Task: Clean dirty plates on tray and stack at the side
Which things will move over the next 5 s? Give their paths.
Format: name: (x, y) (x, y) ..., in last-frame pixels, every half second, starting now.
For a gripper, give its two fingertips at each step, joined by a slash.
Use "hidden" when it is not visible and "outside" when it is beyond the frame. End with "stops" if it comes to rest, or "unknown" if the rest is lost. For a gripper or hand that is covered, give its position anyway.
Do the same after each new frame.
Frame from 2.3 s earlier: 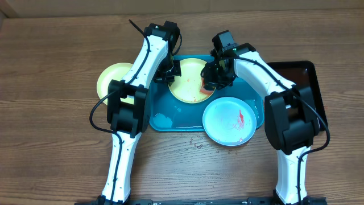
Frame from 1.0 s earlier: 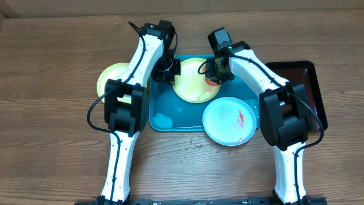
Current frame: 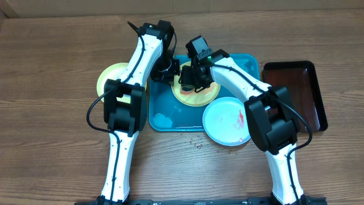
yellow plate: (196, 84) (196, 82) (195, 80) (194, 80) (195, 78) (195, 77) (195, 77) (196, 78) (192, 73) (186, 65) (180, 56)
red and dark sponge: (187, 87) (199, 85) (201, 81) (190, 83) (200, 77) (208, 71) (213, 70) (218, 68) (223, 66) (227, 64) (232, 62)
robot's left gripper: (173, 85)/(173, 85) (173, 84)/(173, 84) (171, 84)/(171, 83) (171, 83)/(171, 83) (172, 83)/(172, 83) (172, 82)/(172, 82) (171, 82)/(171, 82) (172, 81)/(172, 81) (171, 78)/(179, 77) (177, 81)/(178, 81) (155, 51)/(155, 51)
robot's right gripper: (187, 85)/(187, 85) (210, 85)/(210, 85) (202, 72)/(202, 72) (190, 93)/(190, 93) (214, 78)/(214, 78) (201, 69)/(201, 69) (184, 92)/(184, 92) (214, 80)/(214, 80) (226, 50)/(226, 50) (230, 57)/(230, 57) (233, 57)/(233, 57)

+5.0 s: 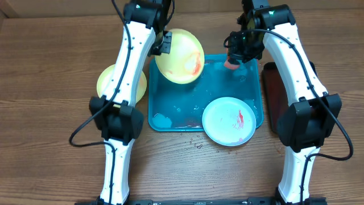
yellow plate: (180, 56) (169, 46) (164, 40) (164, 39) (164, 31) (144, 57) (150, 61) (146, 73) (131, 81) (123, 82) (123, 83)
robot's left gripper: (155, 51)/(155, 51) (148, 46)/(149, 46) (149, 38)/(149, 38) (152, 37)/(152, 37) (146, 37)/(146, 37) (133, 67)/(133, 67) (137, 72)/(138, 72) (133, 78)/(133, 78) (107, 80)/(107, 80) (102, 98)/(102, 98) (94, 100)/(102, 95)

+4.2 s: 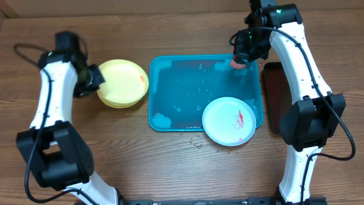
light blue plate: (229, 121) (229, 121) (229, 121) (229, 121) (229, 121) (229, 121) (230, 120) (232, 116) (219, 100) (193, 87) (192, 87)
red and dark sponge: (238, 61) (238, 61) (238, 61) (238, 61) (238, 61) (238, 61) (238, 61) (238, 61) (238, 62) (235, 63) (226, 63)
robot's left gripper: (97, 90)/(97, 90) (101, 97)/(101, 97) (94, 101)/(108, 92) (149, 90)/(164, 86) (190, 108)/(206, 107) (198, 114)/(209, 114) (200, 117)/(210, 117) (206, 114)/(206, 114) (193, 94)/(193, 94) (164, 86)/(179, 86) (162, 90)/(175, 87)
robot's right gripper: (239, 57)/(239, 57) (239, 57)/(239, 57) (239, 57)/(239, 57) (239, 57)/(239, 57) (239, 56)/(239, 56) (239, 56)/(239, 56) (239, 57)/(239, 57) (239, 57)/(239, 57) (239, 57)/(239, 57) (236, 59)/(236, 59) (224, 58)/(224, 58)

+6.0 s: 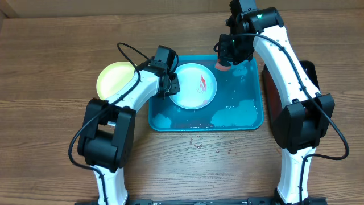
light blue plate: (192, 87) (192, 89) (193, 92) (192, 93) (193, 93) (193, 93) (193, 93) (194, 95) (194, 93) (194, 91) (193, 95)
red and dark sponge: (223, 63) (216, 74) (210, 84) (207, 97) (206, 94) (206, 91) (201, 91) (187, 101) (204, 98) (199, 87) (186, 93)
robot's left gripper: (167, 90)/(172, 89) (166, 95)/(166, 95) (169, 98)/(169, 98) stops
robot's right gripper: (224, 59)/(224, 59) (223, 58)/(223, 58) (209, 80)/(209, 80) (207, 95)/(207, 95) (183, 99)/(183, 99) (210, 95)/(210, 95) (199, 83)/(199, 83) (186, 104)/(186, 104) (208, 97)/(208, 97) (200, 80)/(200, 80) (180, 92)/(180, 92)

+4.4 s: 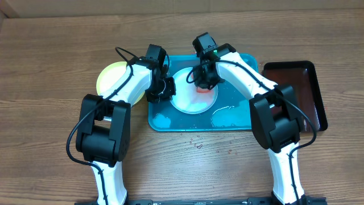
light blue plate: (194, 91) (193, 95) (194, 95) (194, 96) (195, 96) (196, 94) (193, 93) (177, 78) (176, 75) (169, 59) (169, 54)
red and dark sponge: (202, 85) (183, 93) (202, 89) (204, 97) (198, 96) (211, 80) (227, 70) (229, 72) stops
robot's left gripper: (170, 99)/(171, 99) (170, 100)/(170, 100) (169, 100)/(169, 99) (171, 100)/(171, 100) (171, 99)/(171, 99) (171, 93)/(174, 92) (173, 92)/(173, 92) (153, 74)/(153, 74) (159, 66)/(159, 66) (153, 58)/(153, 58) (154, 55)/(154, 55)
robot's right gripper: (203, 81)/(203, 81) (181, 91)/(181, 91) (198, 86)/(198, 86) (212, 96)/(212, 96) (187, 98)/(187, 98) (214, 72)/(214, 72) (228, 70)/(228, 70) (229, 71)/(230, 71) stops

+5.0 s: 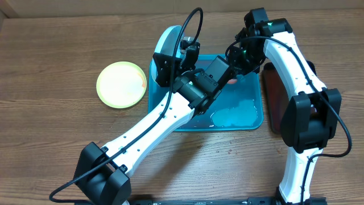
light blue plate: (169, 54) (169, 54) (163, 79) (143, 82) (123, 85) stops
red and dark sponge: (229, 73) (229, 73) (229, 73) (229, 73) (229, 73) (229, 73) (255, 71) (267, 83) (280, 94) (284, 94) (284, 93)
robot's left gripper: (154, 55)/(154, 55) (155, 56)/(155, 56) (139, 72)/(139, 72) (93, 81)/(93, 81) (96, 95)/(96, 95) (98, 93)/(110, 87) (118, 66)/(142, 63) (120, 67)/(147, 64) stops
robot's right gripper: (230, 72)/(230, 72) (230, 72)/(230, 72) (230, 72)/(230, 72) (230, 72)/(230, 72) (230, 72)/(230, 72) (230, 72)/(230, 72) (258, 70)/(258, 70) (293, 85)/(293, 85) (284, 89)/(294, 93) (292, 58)/(322, 71) (301, 89)/(336, 102)

